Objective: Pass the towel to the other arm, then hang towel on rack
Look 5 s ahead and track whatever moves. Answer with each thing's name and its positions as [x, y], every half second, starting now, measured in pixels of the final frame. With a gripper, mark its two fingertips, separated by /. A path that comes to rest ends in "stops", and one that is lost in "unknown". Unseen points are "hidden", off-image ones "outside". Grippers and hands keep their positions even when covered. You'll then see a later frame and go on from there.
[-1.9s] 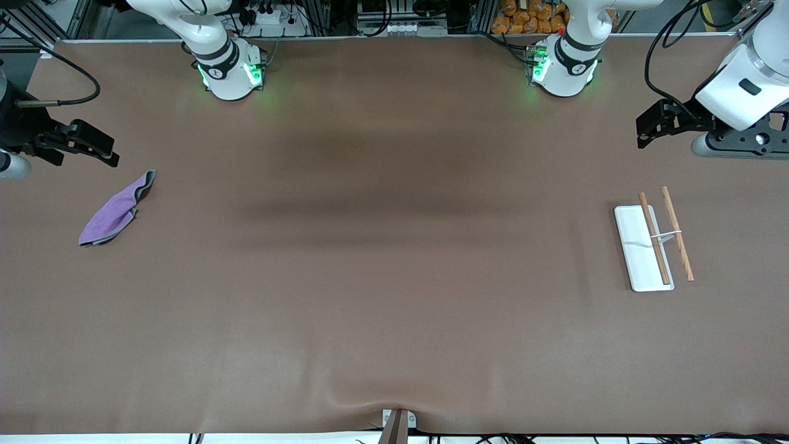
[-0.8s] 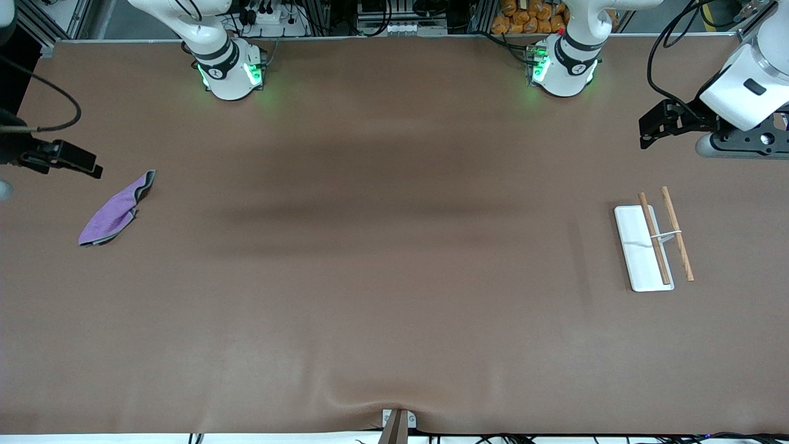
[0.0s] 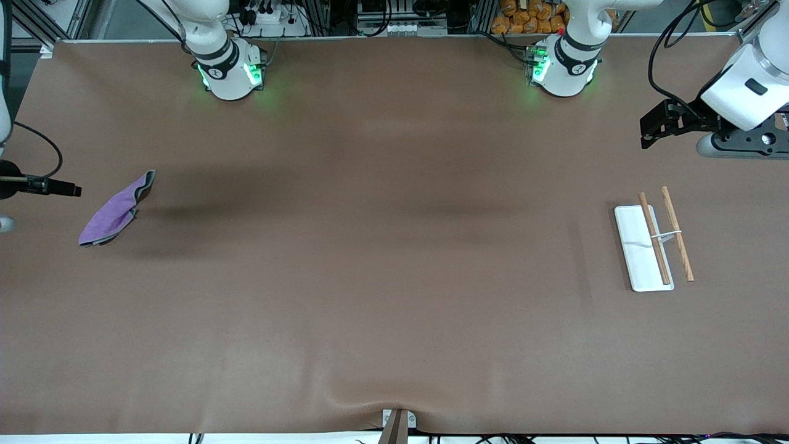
purple towel: [117, 210] [117, 210] [117, 210] [117, 210] [117, 210] [118, 209] [123, 207] [126, 204] [155, 192] [184, 180] [250, 176]
robot's left gripper: [645, 145]/[699, 147] [644, 147]/[698, 149] [644, 147]/[698, 149] [643, 149]/[697, 151] [644, 149]/[697, 151] [643, 150]/[696, 152] [643, 150]/[696, 152] [641, 152]/[694, 154] [641, 152]/[694, 154] [640, 152]/[693, 154] [617, 158]/[667, 159]
robot's right gripper: [38, 186]/[78, 191] [63, 195]/[96, 195] [75, 202]/[104, 200] [90, 204]/[113, 203] [99, 204]/[117, 203] [109, 203]/[116, 202] [116, 198]/[117, 198] [108, 192]/[109, 192] [126, 182]/[127, 182] [170, 167]/[172, 168] [245, 157]/[246, 158]

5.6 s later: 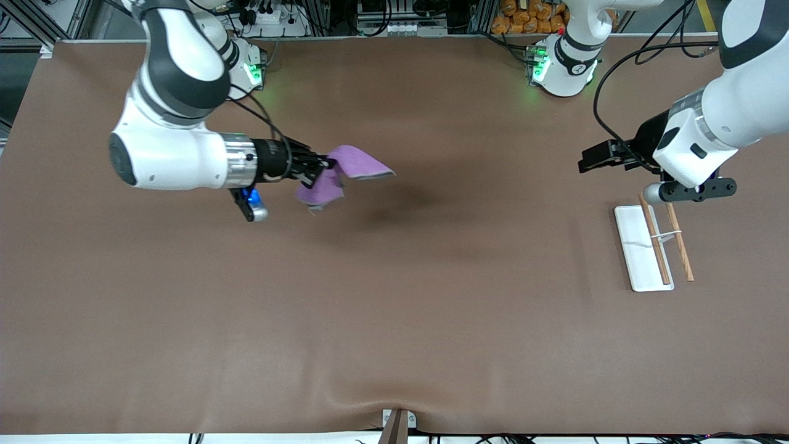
purple towel: [339, 174] [385, 182] [431, 191] [441, 191] [443, 189] [445, 187] [446, 188] [457, 194] [498, 220] [544, 256] [583, 265]
robot's left gripper: [581, 168]/[623, 165] [519, 171]/[558, 157] [473, 182]/[503, 155] [467, 199]/[491, 167] [465, 213]/[487, 181] [467, 215]/[482, 190] [474, 205]/[475, 204] [491, 211]/[491, 210] [525, 226]/[526, 225] [568, 246]/[568, 245] [625, 253]/[625, 252]
robot's right gripper: [334, 161]/[335, 162] [396, 177]/[397, 178] [431, 182]/[431, 183] [447, 175]/[447, 176] [449, 173]/[449, 175] [449, 173]/[450, 175] [450, 173]/[450, 174] [449, 171]/[451, 178] [435, 159]/[442, 197] [367, 172]/[379, 213] [275, 175]/[298, 207]

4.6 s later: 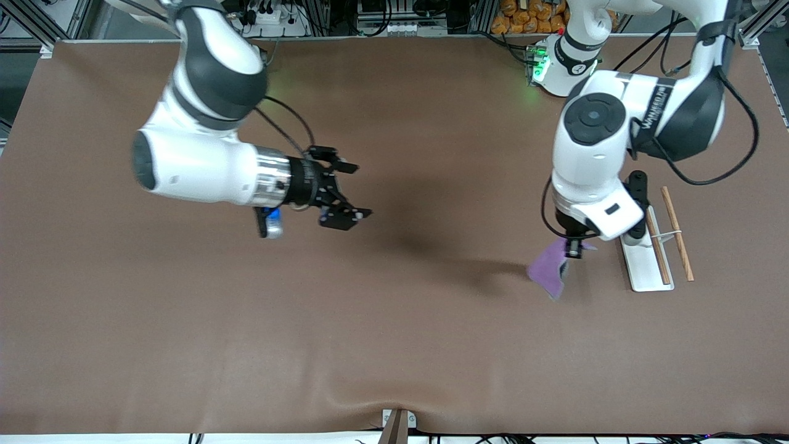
purple towel: [552, 265] [590, 264] [633, 263] [642, 263] [662, 246] [671, 232] [678, 227] [677, 231] [668, 233] [661, 236] [660, 236]
robot's left gripper: [574, 247]/[574, 246] [640, 254]/[640, 253] [678, 246]/[677, 245] [672, 238]/[671, 237] [707, 219]/[706, 219] [709, 202]/[708, 202] [747, 196]/[746, 196] [730, 212]/[729, 212] [728, 217]/[722, 215] [761, 218]/[725, 208] [740, 233]/[706, 206]
robot's right gripper: [356, 171]/[368, 211] [263, 176]/[287, 205] [191, 177]/[226, 194] [111, 175]/[152, 181] [91, 156]/[135, 161] [69, 160]/[114, 164] [66, 164]/[112, 168] [65, 163]/[114, 165] stops

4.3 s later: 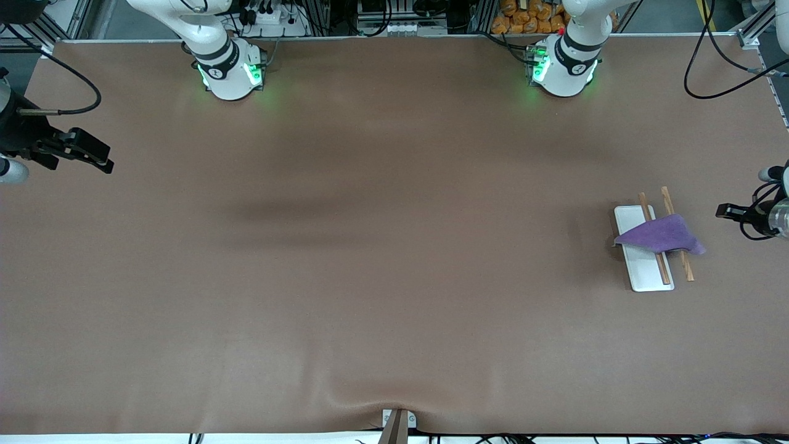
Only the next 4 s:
robot's left gripper: [745, 218]/[721, 213] [765, 221]/[724, 202] [710, 250]/[689, 212] [671, 250]/[680, 209] [678, 200]/[706, 168] [646, 136]/[694, 123] [641, 122]/[694, 120] stops

